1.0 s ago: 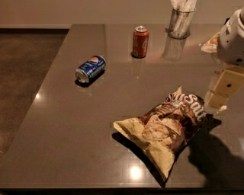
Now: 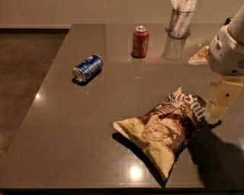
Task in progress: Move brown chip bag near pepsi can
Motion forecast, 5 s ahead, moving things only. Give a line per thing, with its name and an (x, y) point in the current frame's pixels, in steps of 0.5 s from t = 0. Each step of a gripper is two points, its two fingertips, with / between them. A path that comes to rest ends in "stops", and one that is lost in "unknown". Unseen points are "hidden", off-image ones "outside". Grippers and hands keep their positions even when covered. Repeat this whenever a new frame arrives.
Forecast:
brown chip bag: (168, 129) (168, 129) (168, 129) (163, 122) (154, 110) (138, 99) (125, 88) (120, 80) (119, 75) stops
blue pepsi can: (88, 68) (89, 69) (89, 69) (89, 68) (90, 69) (90, 69) (88, 68) (90, 69) (87, 67) (82, 65) (77, 62)
robot gripper: (188, 62)/(208, 120) (175, 78)/(205, 132) (166, 90)/(196, 135) (166, 99)/(179, 121) (161, 95)/(165, 107) (145, 87)/(149, 98) (132, 79)/(136, 89) (129, 73)/(132, 82) (127, 69)/(130, 77) (126, 67)/(129, 76) (125, 66)/(128, 76)

